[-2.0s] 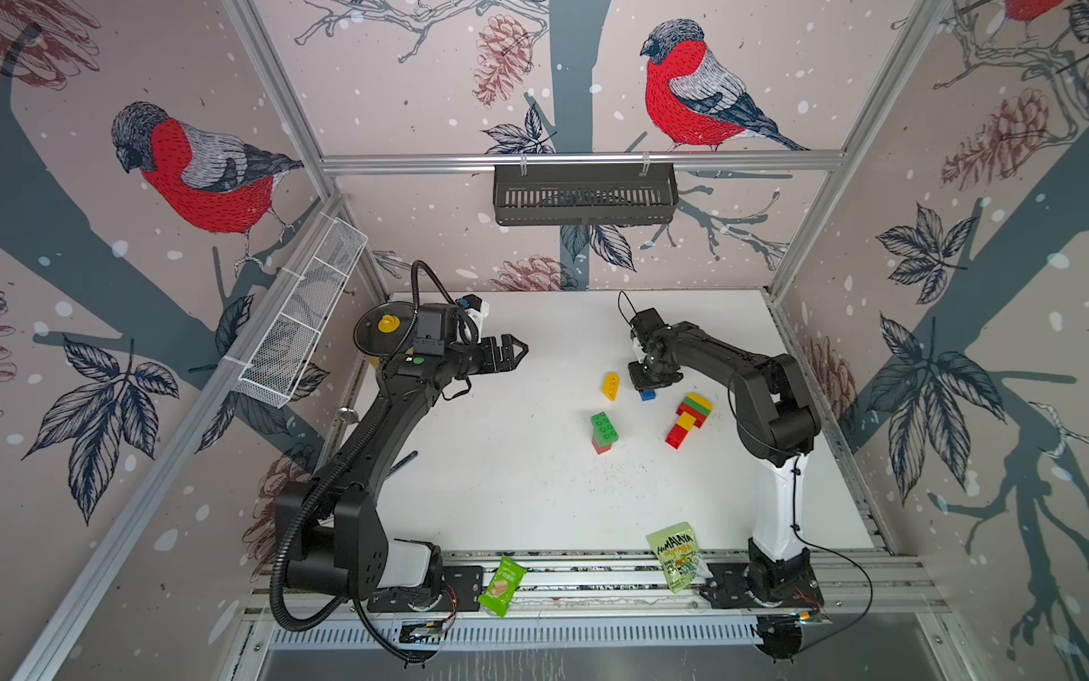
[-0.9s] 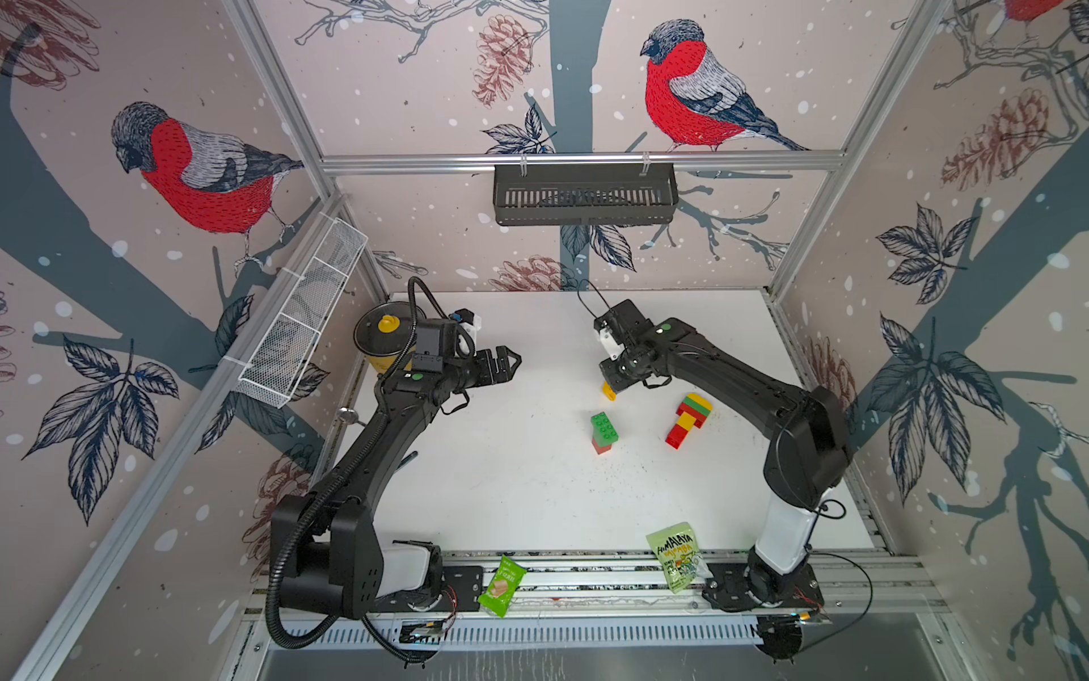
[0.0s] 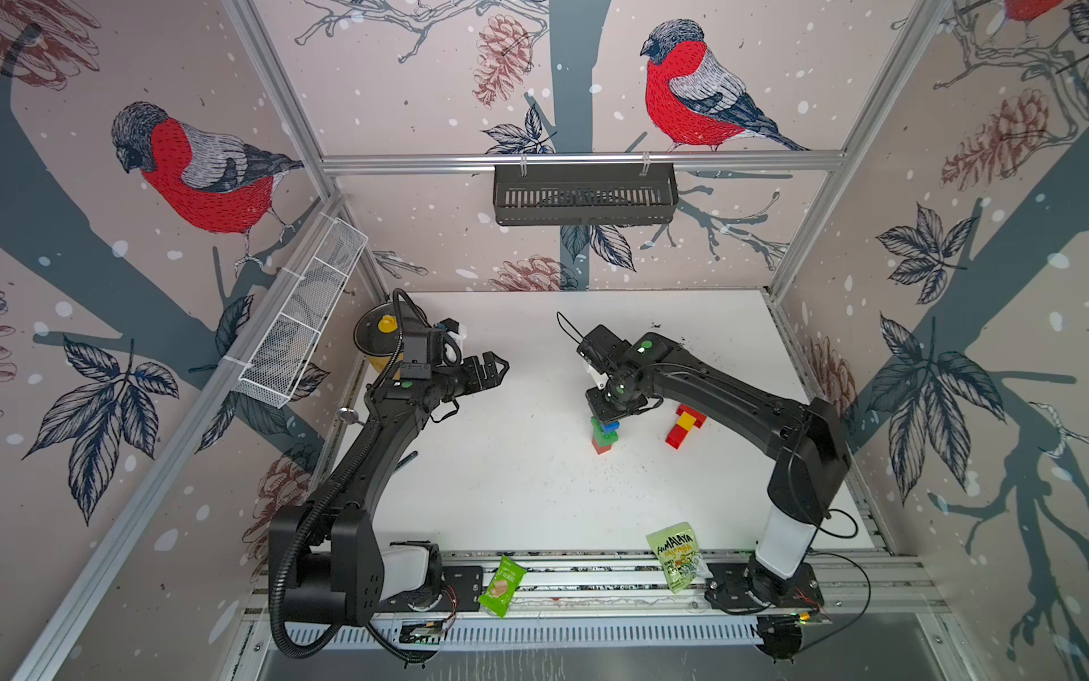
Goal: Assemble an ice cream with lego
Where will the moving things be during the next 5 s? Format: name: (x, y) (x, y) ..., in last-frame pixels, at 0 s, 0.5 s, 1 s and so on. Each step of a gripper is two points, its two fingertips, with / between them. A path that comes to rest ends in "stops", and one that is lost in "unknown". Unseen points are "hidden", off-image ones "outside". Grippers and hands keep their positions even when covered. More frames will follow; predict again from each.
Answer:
robot's right gripper: (598, 417)/(609, 413) (599, 424)/(611, 420) (599, 426)/(610, 421) (600, 430)/(612, 425) (596, 423)/(609, 418) (585, 414)/(612, 404) (618, 385)/(643, 384) (604, 384)/(628, 384) (595, 378)/(612, 377) (608, 386)/(625, 383) (613, 392)/(630, 390)

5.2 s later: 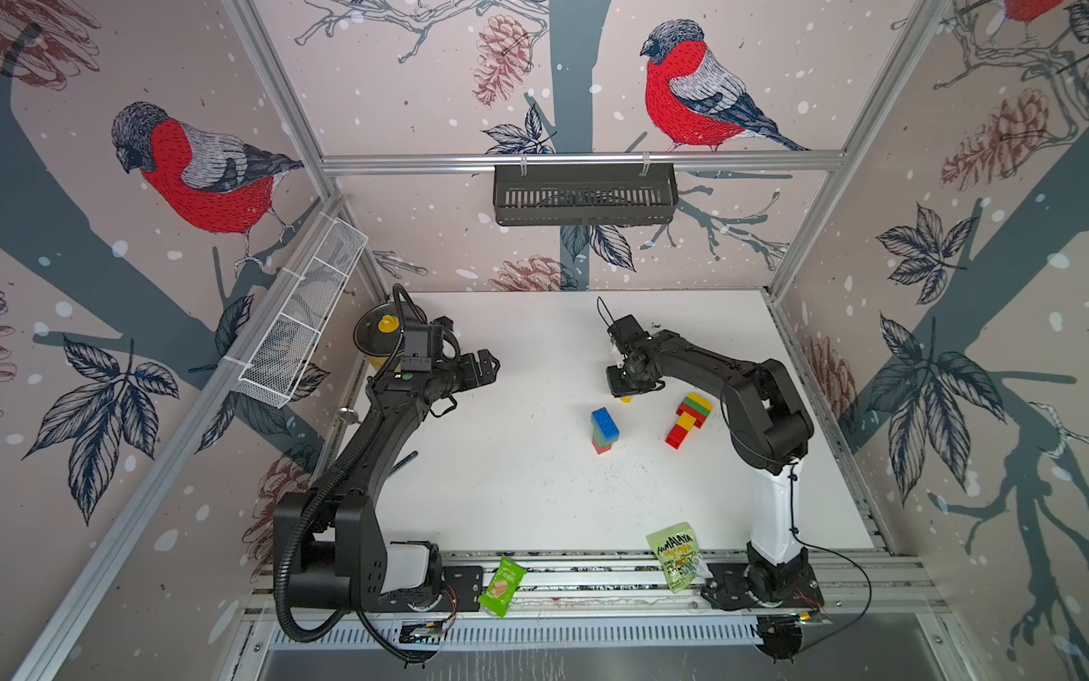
yellow rounded lego brick: (624, 392) (629, 392) (626, 397) (635, 403) (638, 402) (638, 402) (638, 402) (638, 392) (618, 392) (610, 412) (609, 423)
robot's right gripper: (612, 391)/(626, 389) (620, 387)/(628, 387) (621, 400)/(626, 402) (628, 395)/(642, 401) (621, 383)/(642, 381) (627, 398)/(647, 395) (627, 401)/(642, 398) (629, 388)/(641, 386) (608, 387)/(620, 382) (597, 410)/(609, 404) (598, 418)/(610, 412)

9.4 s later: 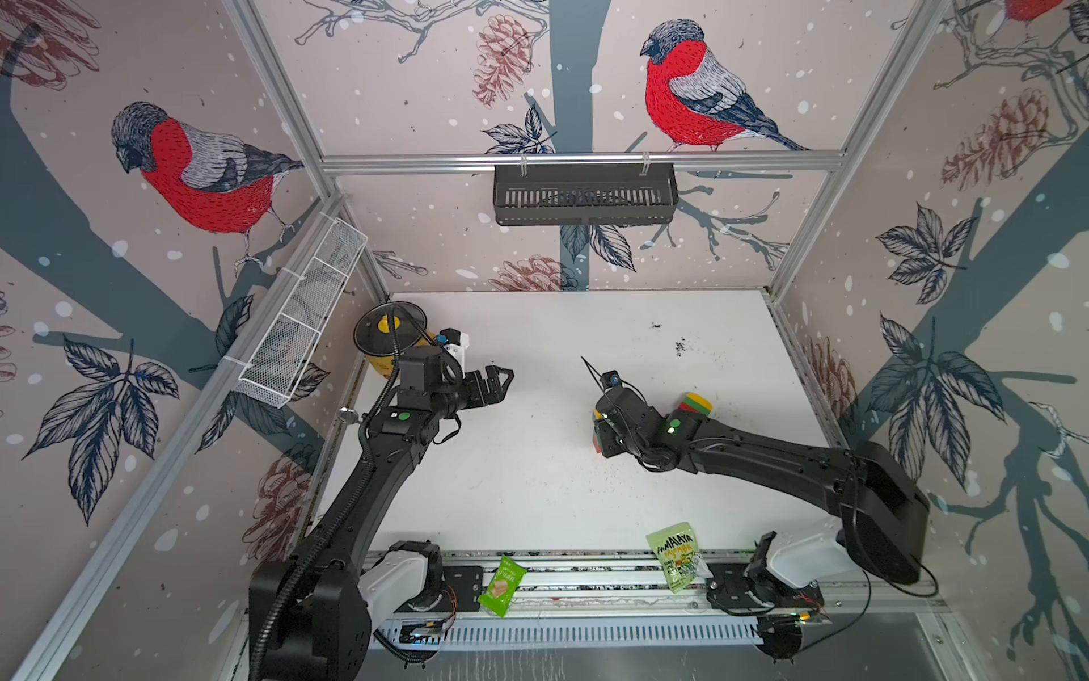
blue lego brick: hidden hidden hidden (628, 365) (639, 370) (636, 374) (633, 379) (631, 381) (631, 383) (631, 383) (619, 389)
yellow rounded lego brick: (604, 417) hidden hidden (636, 358) (648, 363) (644, 367) (640, 370) (638, 373) (638, 376) (638, 376) (625, 382)
green and red lego stack: (602, 432) (600, 432) (599, 425) (612, 380) (622, 385) (619, 390) (615, 394) (614, 395) (614, 397) (614, 397) (603, 403)
robot's left gripper: (478, 379)/(512, 374) (477, 380)/(511, 374) (479, 374)/(514, 371) (564, 352)/(592, 387) (597, 365)/(618, 408) (602, 386)/(619, 420) (605, 389)/(619, 415) (604, 384)/(620, 410) stops
robot's right gripper: (596, 429)/(615, 423) (595, 429)/(611, 424) (597, 419)/(610, 415) (628, 361)/(640, 360) (634, 374)/(644, 373) (630, 379)/(639, 377) (626, 381)/(635, 379) stops

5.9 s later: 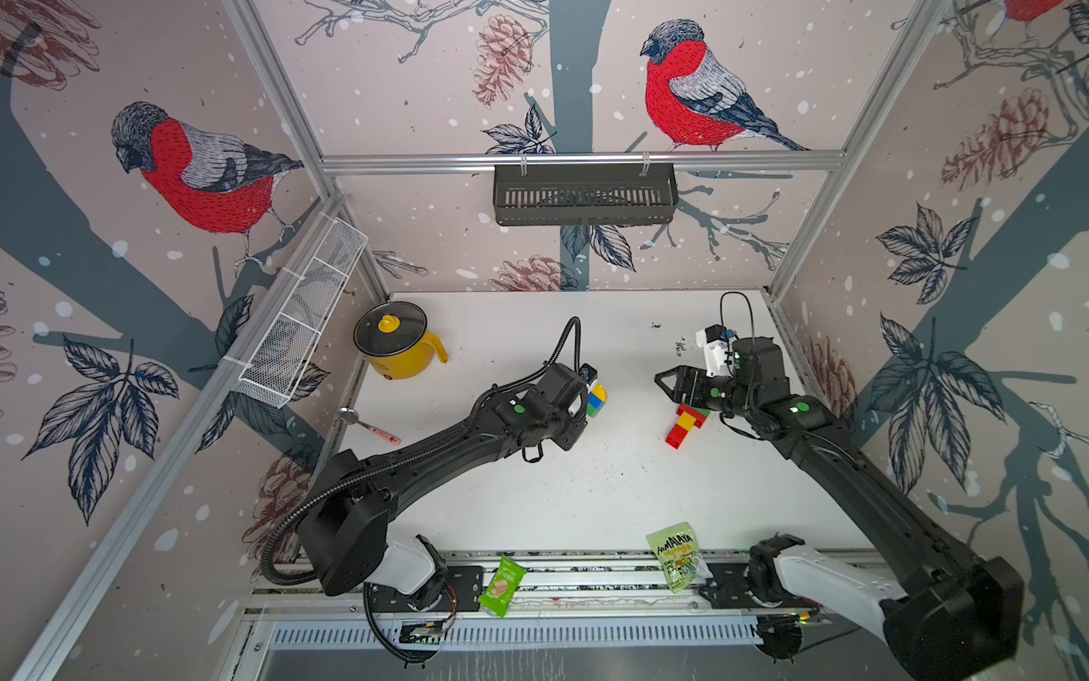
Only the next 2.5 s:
blue lego brick: (594, 400) (585, 414) (582, 427) stops
yellow rounded lego brick: (599, 393) (588, 406) (585, 419) stops
green and red lego stack: (580, 415) (569, 431) (564, 445) stops
robot's left gripper: (567, 412)/(579, 422) (557, 439)/(569, 447) (554, 449)/(566, 457) (551, 442)/(574, 457) (445, 372)/(489, 368) (411, 392)/(452, 382)
robot's right gripper: (657, 378)/(679, 382) (654, 389)/(678, 393) (655, 395)/(679, 399) (660, 395)/(684, 399) (728, 387)/(758, 399) (722, 392)/(761, 400)

